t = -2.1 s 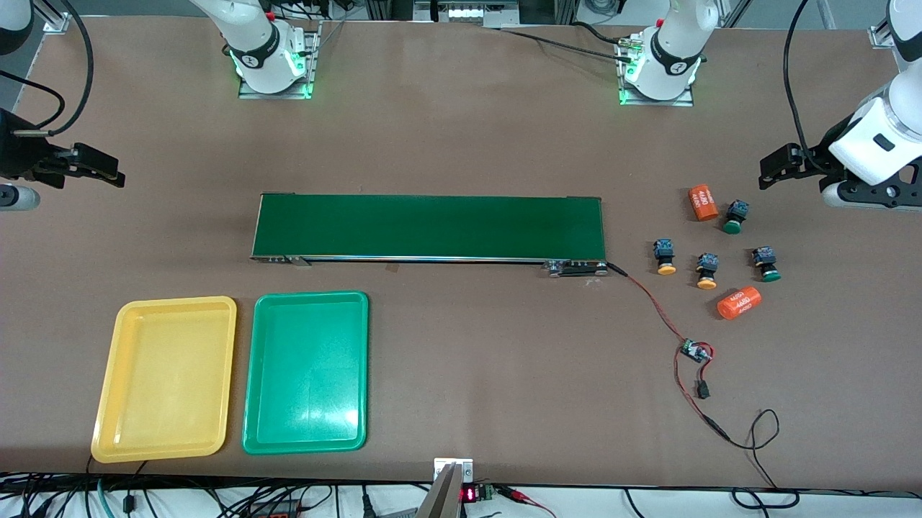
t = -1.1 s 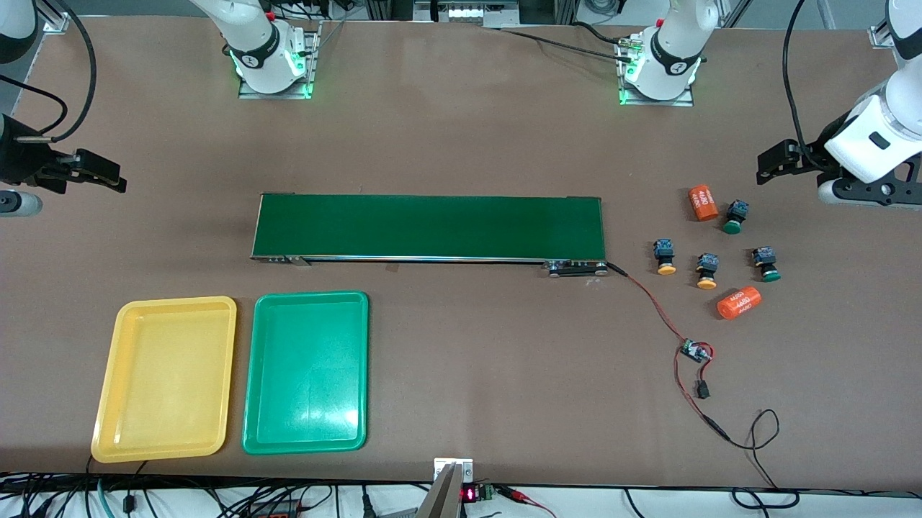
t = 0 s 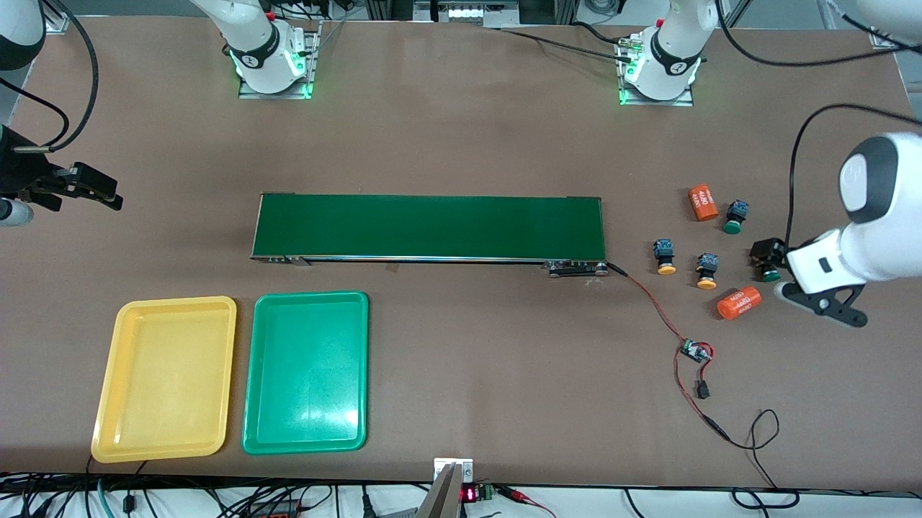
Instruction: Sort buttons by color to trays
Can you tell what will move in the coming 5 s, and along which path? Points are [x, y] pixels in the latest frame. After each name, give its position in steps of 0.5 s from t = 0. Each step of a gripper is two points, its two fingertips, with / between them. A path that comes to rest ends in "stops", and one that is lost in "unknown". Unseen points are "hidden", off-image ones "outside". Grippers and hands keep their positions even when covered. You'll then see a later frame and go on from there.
orange cylinder: [739, 302] [739, 302] [739, 302] [739, 302] [720, 287] [663, 266] [603, 244] [551, 226] [545, 226] [537, 227] [528, 227]
robot's left gripper: [755, 262]/[800, 281] [750, 271]/[788, 299] [738, 286]/[766, 318] [729, 291]/[746, 312] [728, 280]/[738, 299] [627, 243]/[631, 264] [566, 216]/[565, 236] [555, 215]/[553, 237] [573, 210]/[572, 249] [641, 222]/[662, 259] [644, 221]/[682, 235]
robot's right gripper: [61, 206]/[118, 205] [68, 195]/[123, 194] [74, 184]/[129, 183] [74, 185]/[129, 184] [72, 185]/[126, 184] [72, 186]/[126, 185] [74, 190]/[128, 189] stops

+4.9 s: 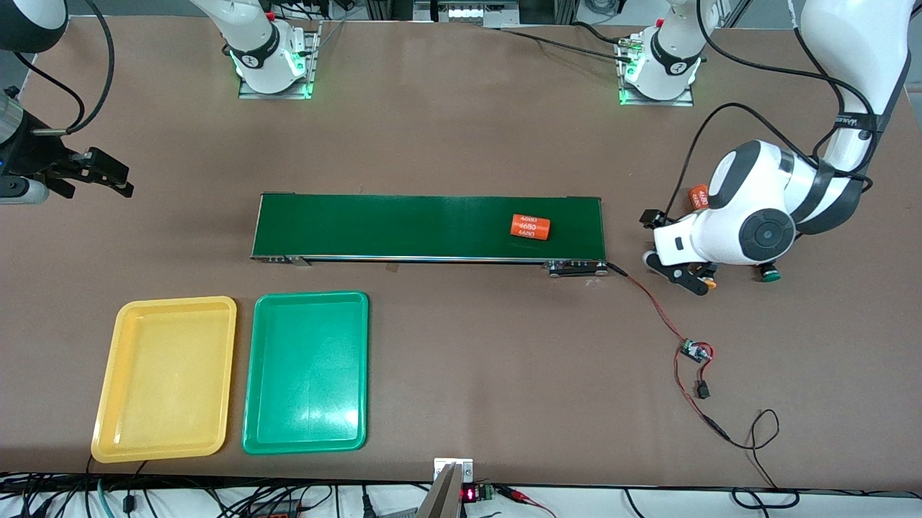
orange cylinder: [530, 227] [522, 227] [513, 227] [504, 227] [497, 227] [487, 226] [478, 226] [470, 226] [460, 226] [451, 226] [443, 226]
yellow push button: hidden [664, 256] [664, 256] [664, 256] [664, 256] [664, 256] hidden hidden hidden hidden [550, 227]
robot's left gripper: [648, 223]/[684, 244] [660, 218]/[701, 228] [660, 241]/[699, 247] [647, 251]/[685, 255] [644, 251]/[677, 252] [650, 246]/[665, 246] [646, 233]/[663, 236] [583, 216]/[600, 220] [559, 214]/[579, 218] [583, 215]/[626, 220] [675, 245]/[721, 248]
robot's right gripper: [74, 193]/[128, 193] [75, 193]/[129, 193] [54, 183]/[111, 184] stops

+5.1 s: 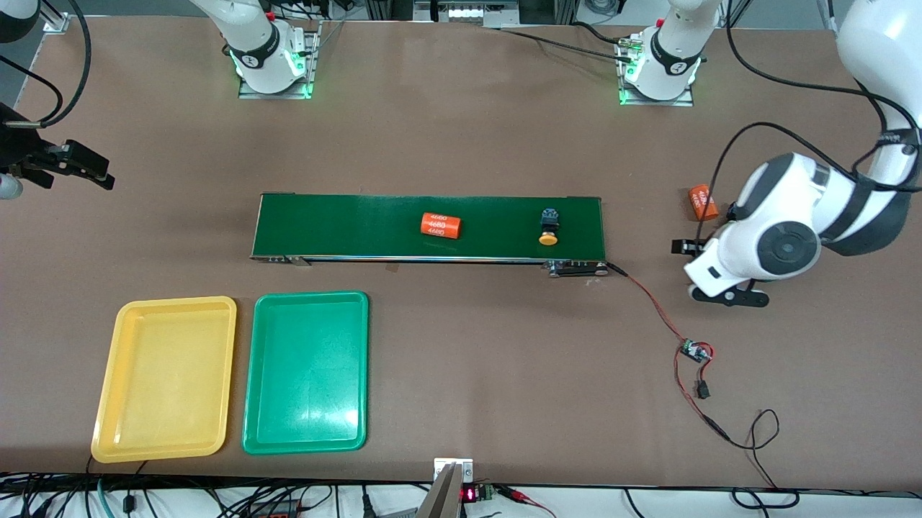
orange cylinder: [439, 226] [432, 226] [423, 224] [414, 223] [406, 223] [396, 223] [387, 223] [378, 222] [369, 222] [360, 222] [352, 222]
yellow push button: [549, 227] [539, 227] [531, 227] [522, 227] [513, 226] [504, 226] [495, 226] [486, 226] [477, 226] [468, 226] [458, 226]
yellow push button: hidden [707, 270] [707, 270] [707, 270] hidden hidden hidden hidden [547, 229] [539, 229] [529, 227]
robot's left gripper: [684, 248]/[729, 251] [691, 258]/[730, 265] [692, 260]/[725, 267] [693, 256]/[709, 260] [652, 234]/[668, 240] [569, 211]/[585, 217] [557, 215]/[574, 219] [566, 215]/[607, 219] [611, 217]/[658, 223] [682, 229]/[726, 244] [711, 225]/[753, 236]

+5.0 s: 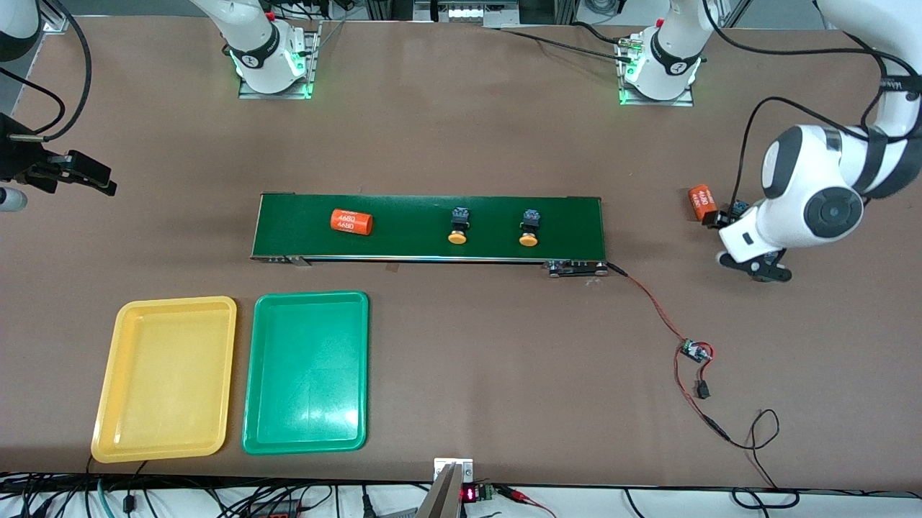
orange cylinder: [351, 222] [343, 222] [335, 222] [327, 222] [318, 222] [310, 222] [300, 222] [292, 222] [284, 221] [277, 220] [269, 220]
orange cylinder: [703, 201] [703, 201] [703, 201] [703, 204] [703, 209] hidden [559, 226] [556, 225] [549, 224] [542, 224] [534, 224]
yellow push button: [458, 226] [450, 226] [442, 226] [433, 226] [425, 226] [417, 226] [408, 226] [400, 226] [392, 226] [385, 226] [376, 225]
yellow push button: [529, 227] [521, 227] [513, 227] [504, 227] [496, 227] [487, 227] [479, 227] [470, 227] [462, 227] [454, 227] [447, 227]
robot's left gripper: [711, 224]/[753, 234] [698, 199]/[737, 199] [682, 201]/[716, 200] [691, 209]/[710, 210] [675, 215]/[694, 223] [617, 216]/[630, 231] [565, 216]/[571, 235] [554, 214]/[562, 244] [603, 213]/[627, 247] [666, 216]/[704, 234] [711, 204]/[750, 213]
robot's right gripper: [57, 188]/[111, 191] [56, 190]/[111, 193] [80, 196]/[130, 197] [139, 221]/[188, 218] [230, 222]/[277, 221] [291, 223]/[335, 221] [348, 215]/[389, 218] [371, 212]/[411, 213] [367, 211]/[405, 212] [362, 213]/[399, 215] [365, 221]/[382, 222]

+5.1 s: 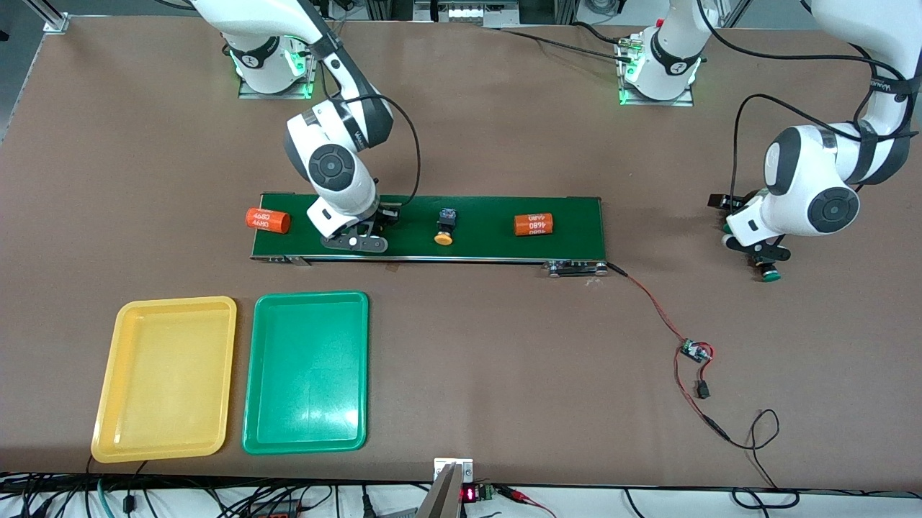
orange cylinder: [268, 220] [260, 220] [240, 223] [229, 206] stops
orange cylinder: [533, 224] [525, 224] [516, 224] [506, 224] [498, 224] [489, 224] [481, 224] [471, 224] [463, 224] [454, 224] [446, 224]
yellow push button: [375, 224] [286, 282] [210, 304] [200, 322] [196, 340] stops
yellow push button: [445, 227] [437, 227] [428, 226] [418, 226] [410, 226] [401, 226] [393, 226] [384, 226] [375, 226] [366, 226] [358, 226]
green push button: [735, 217] [735, 217] [735, 217] [730, 217] [678, 224] [600, 220] [560, 221] [551, 222] [542, 222] [534, 222] [525, 222]
robot's left gripper: [717, 203]/[755, 211] [725, 206]/[762, 218] [725, 211]/[747, 219] [731, 205]/[747, 211] [667, 212]/[683, 218] [581, 211]/[598, 212] [549, 217]/[569, 217] [573, 207]/[612, 205] [669, 222]/[712, 218] [745, 250]/[786, 248] [749, 259]/[788, 260]
robot's right gripper: [363, 224]/[379, 226] [286, 277]/[304, 279] [210, 296]/[228, 295] [193, 317]/[211, 314] [187, 332]/[206, 330] [172, 325]/[211, 322] [210, 294]/[252, 293] [266, 267]/[308, 269] [321, 247]/[364, 248] [323, 229]/[364, 233] [332, 212]/[372, 219]

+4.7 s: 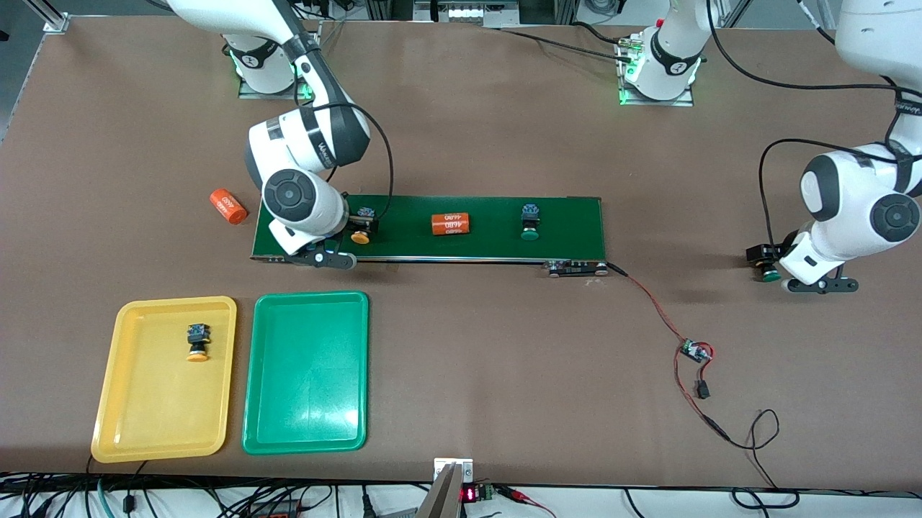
orange cylinder: [451, 224] [441, 223] [433, 223] [424, 223] [415, 223] [408, 223] [400, 223] [392, 223] [383, 223] [376, 223] hidden
yellow push button: [363, 226] [354, 226] [345, 225] [329, 232] [285, 257] [210, 297] [162, 330] [161, 347] [165, 349] stops
green push button: [530, 222] [521, 222] [512, 222] [504, 222] [496, 222] [488, 222] [479, 222] [471, 221] [463, 221] [455, 220] [446, 220]
green push button: [766, 263] [766, 263] [755, 262] [714, 260] [643, 250] [589, 234] [553, 222] [545, 220] [536, 220] [527, 220] [519, 220]
robot's left gripper: [752, 259]/[792, 258] [750, 258]/[785, 260] [755, 255]/[771, 256] [712, 248]/[729, 252] [609, 226]/[626, 228] [549, 210]/[565, 212] [551, 208]/[583, 212] [646, 214]/[693, 219] [735, 186]/[789, 190] [756, 182]/[814, 186] [755, 180]/[813, 185]
robot's right gripper: [324, 222]/[364, 228] [333, 209]/[372, 216] [328, 209]/[366, 216] [326, 217]/[344, 221] [273, 252]/[291, 256] [175, 302]/[195, 303] [146, 331]/[166, 329] [146, 343]/[171, 340] [134, 332]/[178, 325] [195, 301]/[240, 293] [269, 267]/[315, 262]

